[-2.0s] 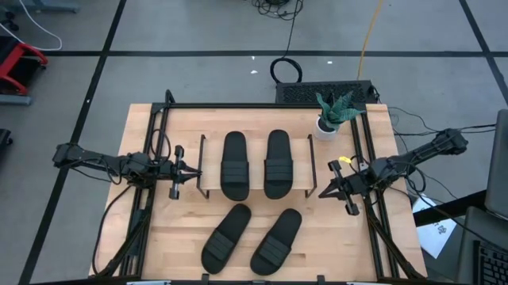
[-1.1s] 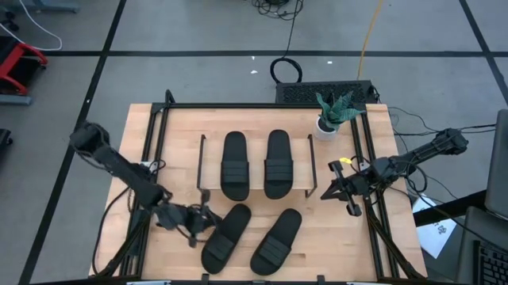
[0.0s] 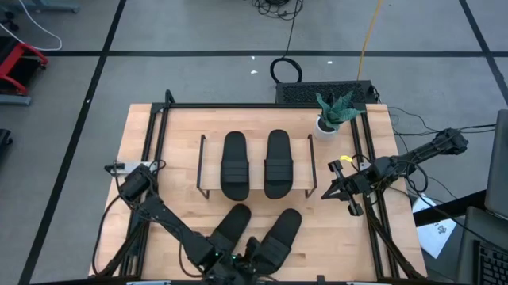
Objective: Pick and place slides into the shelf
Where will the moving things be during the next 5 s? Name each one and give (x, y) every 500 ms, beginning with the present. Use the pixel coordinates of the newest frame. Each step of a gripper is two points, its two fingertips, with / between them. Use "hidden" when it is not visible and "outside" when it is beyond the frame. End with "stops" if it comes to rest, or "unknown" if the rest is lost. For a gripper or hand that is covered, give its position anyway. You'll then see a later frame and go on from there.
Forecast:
black slide sandal: (276, 242) (276, 242) (276, 242) (277, 241) (281, 236) (279, 234) (280, 224) (279, 209) (279, 197) (279, 192) (279, 190)
robot's left gripper: (270, 260)/(263, 273) (278, 248)/(270, 267) (275, 244)/(267, 261) (280, 237)/(273, 252) (280, 231)/(274, 245) (275, 238)/(275, 239) (274, 232)/(274, 232) (276, 211)/(276, 211) (278, 200)/(278, 200) (280, 195)/(280, 195) (279, 193)/(279, 193)

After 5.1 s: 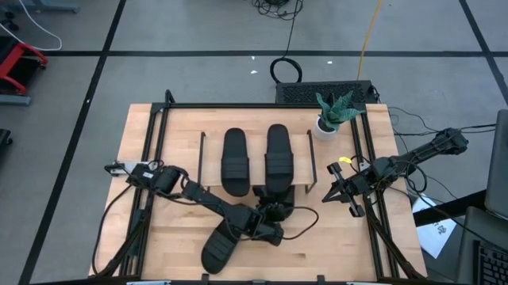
robot's left gripper: (279, 193)/(279, 193) (280, 198)/(281, 205) (280, 202)/(282, 218) (278, 233)/(278, 235) (279, 230)/(279, 230) (276, 215)/(276, 215) (276, 220)/(276, 220) (267, 210)/(267, 210) (265, 204)/(265, 204) (271, 205)/(271, 205) (272, 208)/(272, 208)

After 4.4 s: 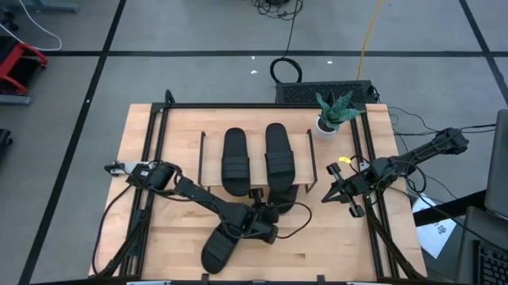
robot's left gripper: (270, 205)/(270, 205) (274, 208)/(274, 208) (276, 220)/(276, 220) (266, 211)/(266, 211) (254, 198)/(254, 198) (209, 176)/(209, 176) (198, 161)/(198, 161) (193, 154)/(193, 154) (196, 159)/(196, 159) (199, 162)/(199, 162) (197, 156)/(197, 156)
robot's right gripper: (323, 202)/(323, 202) (323, 202)/(323, 202) (323, 202)/(323, 202) (322, 202)/(322, 202) (321, 203)/(321, 203) (318, 197)/(318, 197) (314, 172)/(314, 172) (318, 156)/(318, 156) (321, 156)/(321, 156) (322, 161)/(322, 161) (315, 181)/(315, 181)

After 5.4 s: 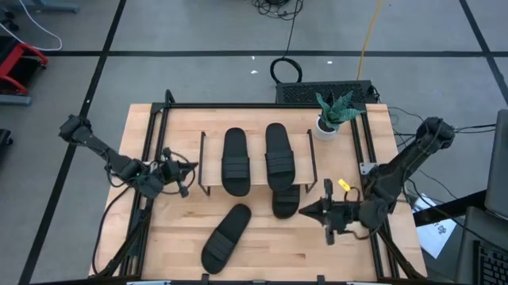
robot's left gripper: (199, 163)/(199, 163) (196, 181)/(196, 181) (198, 186)/(198, 186) (199, 187)/(199, 187) (198, 186)/(198, 186) (198, 220)/(198, 220) (211, 248)/(211, 249) (212, 226)/(211, 234) (216, 229)/(214, 238) (219, 236)/(216, 246) (218, 233)/(215, 243)
robot's right gripper: (299, 211)/(299, 211) (294, 218)/(294, 218) (262, 248)/(262, 248) (245, 250)/(244, 247) (247, 255)/(242, 242) (261, 237)/(261, 237) (264, 234)/(264, 234) (265, 235)/(265, 235) stops

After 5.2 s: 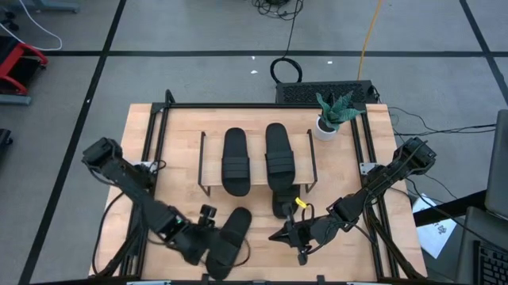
black slide sandal: (229, 244) (229, 244) (229, 244) (229, 244) (227, 245) (225, 249) (221, 252) (222, 236) (222, 213) stops
robot's left gripper: (219, 231)/(216, 241) (224, 231)/(218, 242) (225, 231)/(216, 247) (226, 240)/(216, 254) (223, 246)/(221, 249) (218, 258)/(217, 258) (211, 272)/(211, 272) (211, 256)/(211, 256) (219, 233)/(219, 234) (222, 232)/(222, 232) (221, 229)/(221, 229)
robot's right gripper: (269, 239)/(269, 239) (271, 246)/(271, 246) (274, 251)/(274, 251) (274, 251)/(274, 251) (274, 251)/(274, 251) (274, 251)/(274, 251) (274, 252)/(274, 252) (278, 267)/(278, 267) (274, 255)/(274, 255) (272, 244)/(272, 241) (263, 235)/(264, 231)

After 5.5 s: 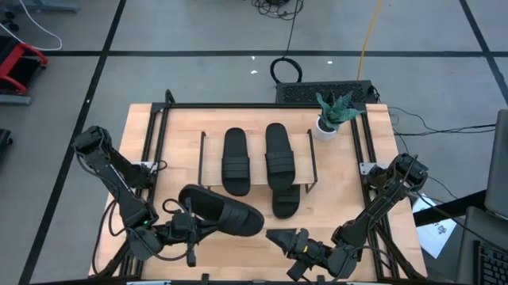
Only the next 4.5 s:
black slide sandal: (221, 211) (227, 209) (233, 209) (230, 210) (229, 211) (225, 214) (223, 217) (220, 221) (230, 219) (246, 226)
robot's left gripper: (221, 225)/(221, 225) (227, 223)/(227, 223) (232, 223)/(232, 223) (234, 224)/(234, 224) (232, 230)/(232, 230) (232, 231)/(232, 231) (232, 233)/(232, 233) (231, 235)/(231, 235) (223, 239)/(222, 245) (203, 248)/(198, 261)
robot's right gripper: (267, 235)/(268, 231) (264, 232)/(264, 231) (260, 223)/(259, 221) (249, 217)/(247, 216) (248, 218)/(245, 218) (242, 220)/(241, 220) (239, 223)/(238, 222) (236, 222)/(236, 221) (247, 217)/(247, 217) (265, 226)/(265, 226)

